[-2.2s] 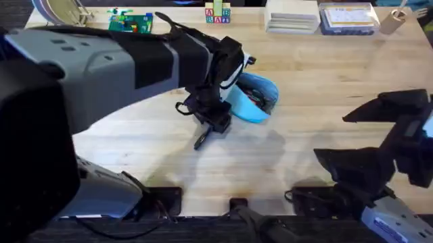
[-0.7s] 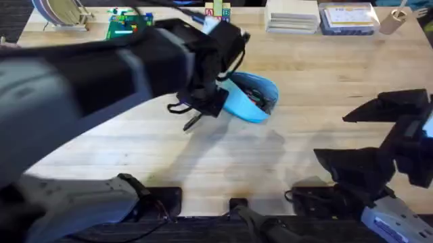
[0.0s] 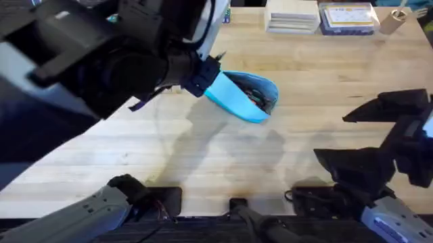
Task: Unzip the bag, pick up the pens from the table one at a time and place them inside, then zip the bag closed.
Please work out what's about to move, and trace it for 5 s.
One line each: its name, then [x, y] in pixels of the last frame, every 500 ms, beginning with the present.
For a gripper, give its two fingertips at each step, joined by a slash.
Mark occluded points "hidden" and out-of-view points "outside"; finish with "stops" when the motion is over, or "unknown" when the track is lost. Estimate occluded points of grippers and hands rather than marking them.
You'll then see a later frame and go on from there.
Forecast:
black pen: [205, 71] [209, 45] [225, 56] [242, 66] [247, 70] [244, 69] [244, 80] [237, 81] [235, 81] hidden hidden
robot's left gripper: [207, 67]/[207, 68] [214, 38]/[214, 38] [243, 56]/[243, 56] [257, 65]/[257, 65] [259, 68]/[259, 68] [255, 65]/[255, 65] [255, 75]/[255, 75] [247, 77]/[247, 77] [245, 76]/[245, 77] [241, 69]/[245, 83] [238, 59]/[247, 89]

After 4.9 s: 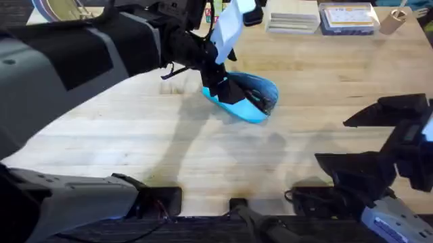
robot's left gripper: [238, 61]/[246, 90] [237, 44]/[247, 77] [220, 23]/[240, 58] [184, 29]/[213, 54] [153, 28]/[185, 44] [147, 30]/[178, 46] stops
robot's right gripper: [317, 151]/[345, 121] [317, 151]/[345, 121] [317, 151]/[345, 122] [316, 147]/[346, 123] [315, 135]/[348, 117] [315, 125]/[350, 112] [296, 116]/[331, 112] [274, 77]/[308, 74] [235, 48]/[267, 40] [227, 40]/[261, 31] [220, 48]/[253, 42]

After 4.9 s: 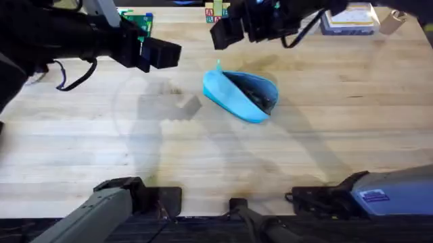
robot's right gripper: [222, 44]/[256, 37] [214, 53]/[246, 47] [210, 57]/[241, 54] [209, 57]/[241, 55] [208, 63]/[239, 60] [208, 63]/[238, 61] [209, 65]/[238, 61] [209, 66]/[237, 62] [209, 66]/[236, 62] [210, 66]/[235, 62] [207, 69]/[230, 65]

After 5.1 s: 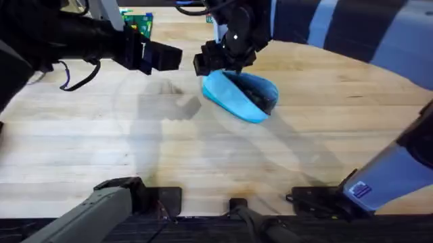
robot's left gripper: [150, 40]/[179, 53] [150, 40]/[179, 53] [150, 40]/[179, 53] [150, 41]/[179, 54] [150, 41]/[179, 54] [151, 42]/[180, 55] [164, 49]/[185, 64] [173, 55]/[187, 72] [182, 55]/[190, 73] [186, 49]/[192, 70] [210, 59]/[212, 79]
robot's right gripper: [208, 71]/[229, 67] [208, 70]/[227, 66] [212, 68]/[223, 65] [215, 67]/[219, 66] [216, 65]/[217, 65] stops

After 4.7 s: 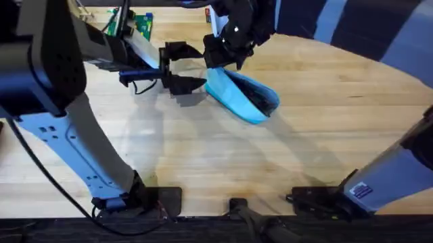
robot's left gripper: [201, 56]/[205, 77] [212, 60]/[213, 78] [212, 69]/[212, 69] [212, 69]/[212, 69] [213, 67]/[213, 68] [216, 68]/[216, 68] stops
robot's right gripper: [217, 63]/[217, 63] [217, 63]/[217, 63] [217, 64]/[217, 64] [217, 64]/[217, 64] [220, 63]/[220, 63] [238, 68]/[238, 68] [246, 74]/[246, 74] [251, 79]/[251, 79] [258, 84]/[258, 84] [263, 89]/[263, 89] [266, 87]/[266, 87]

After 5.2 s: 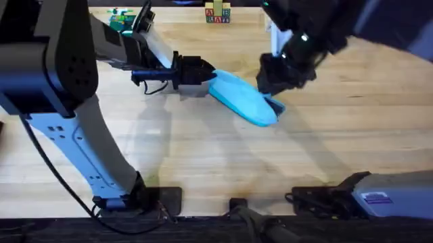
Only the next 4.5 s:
robot's left gripper: [215, 70]/[215, 70] [217, 73]/[217, 73] [219, 73]/[219, 73] [217, 74]/[217, 74] [215, 73]/[215, 73] [215, 73]/[215, 73] [215, 73]/[215, 73] [210, 71]/[215, 79] [195, 61]/[210, 68] [165, 42]/[191, 56]
robot's right gripper: [270, 91]/[271, 91] [296, 110]/[296, 110] [306, 123]/[307, 123] [310, 138]/[310, 138] [312, 134]/[312, 134] [324, 111]/[328, 111] [305, 108]/[339, 100] stops

